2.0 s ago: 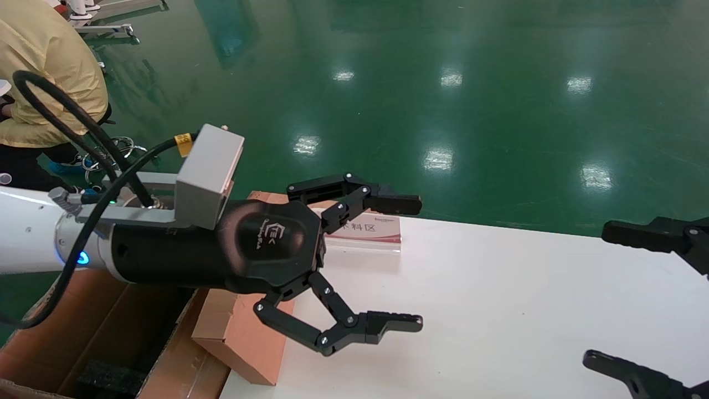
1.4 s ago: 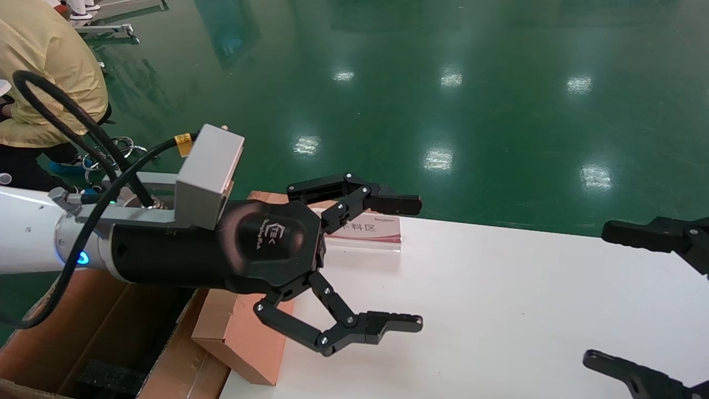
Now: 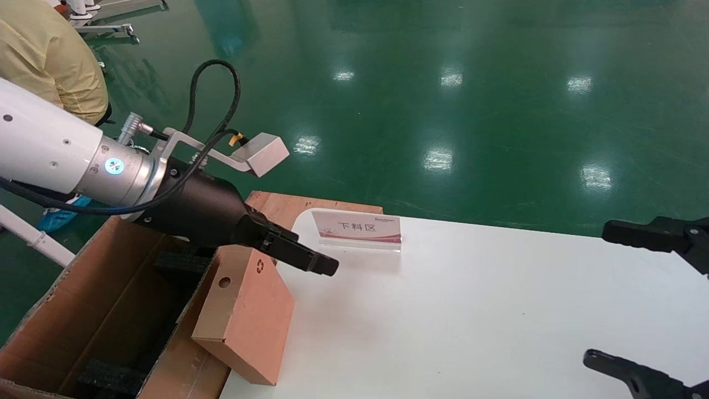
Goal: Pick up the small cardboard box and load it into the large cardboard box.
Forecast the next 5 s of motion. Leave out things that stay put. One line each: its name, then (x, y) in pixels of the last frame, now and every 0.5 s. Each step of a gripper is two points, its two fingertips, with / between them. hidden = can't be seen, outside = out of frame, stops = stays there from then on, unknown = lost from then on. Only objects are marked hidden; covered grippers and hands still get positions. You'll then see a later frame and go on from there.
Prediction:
small cardboard box: (244, 310) (244, 310) (244, 310) (244, 310) (243, 310) (242, 310) (240, 309) (238, 309) (236, 311) (232, 264) (186, 186)
robot's left gripper: (339, 265)/(312, 236) (309, 280)/(276, 255) (263, 310)/(225, 285) (241, 328)/(201, 303) (249, 313)/(213, 290) (248, 309)/(215, 286) (248, 308)/(216, 284) (247, 308)/(217, 286) (244, 306)/(224, 291) (242, 273)/(233, 267) (210, 147)/(205, 143)

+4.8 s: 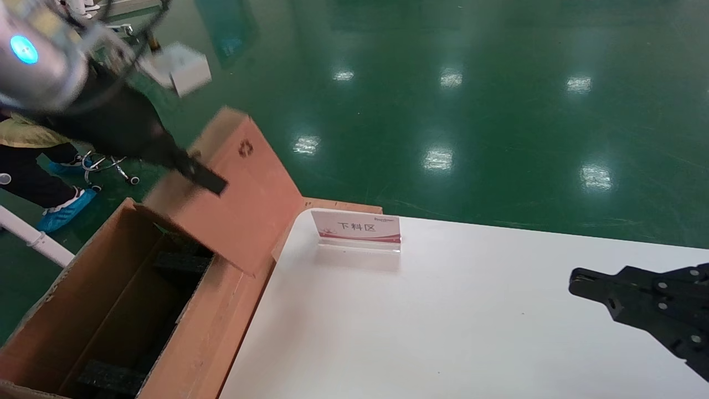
small cardboard box: (226, 192) (127, 177) (75, 233) (59, 275) (63, 301) (64, 311) (58, 301) (58, 291) (66, 288) (74, 293) (81, 298)
robot's left gripper: (232, 198)/(227, 193) (154, 139)/(148, 135) (82, 217)/(75, 213) (59, 255)/(53, 252) (60, 283)/(55, 280) (66, 295)/(62, 293) (56, 285)/(51, 283) (54, 277)/(50, 274) (61, 272)/(57, 270) (67, 280)/(63, 277) (74, 286)/(70, 283)

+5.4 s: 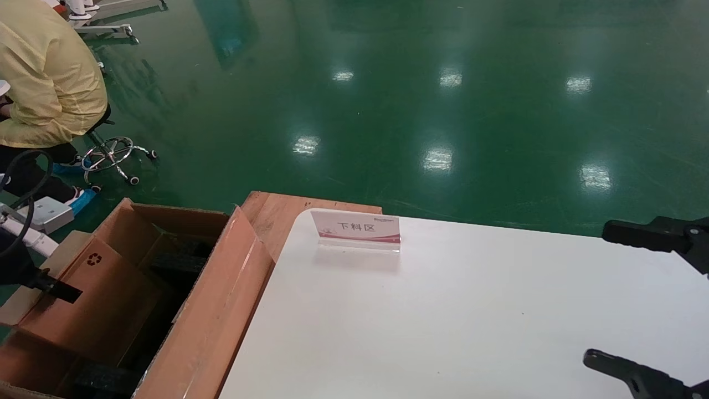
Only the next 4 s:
small cardboard box: (83, 300) (89, 305) (107, 312) (129, 320) (151, 328) stops
robot's left gripper: (76, 288)/(72, 285) (78, 289)/(68, 283) (88, 288)/(65, 273) (142, 226)/(115, 198) (184, 185)/(158, 148) (242, 206)/(224, 166) (319, 244)/(310, 195) (390, 291)/(387, 224) (427, 328)/(429, 229)

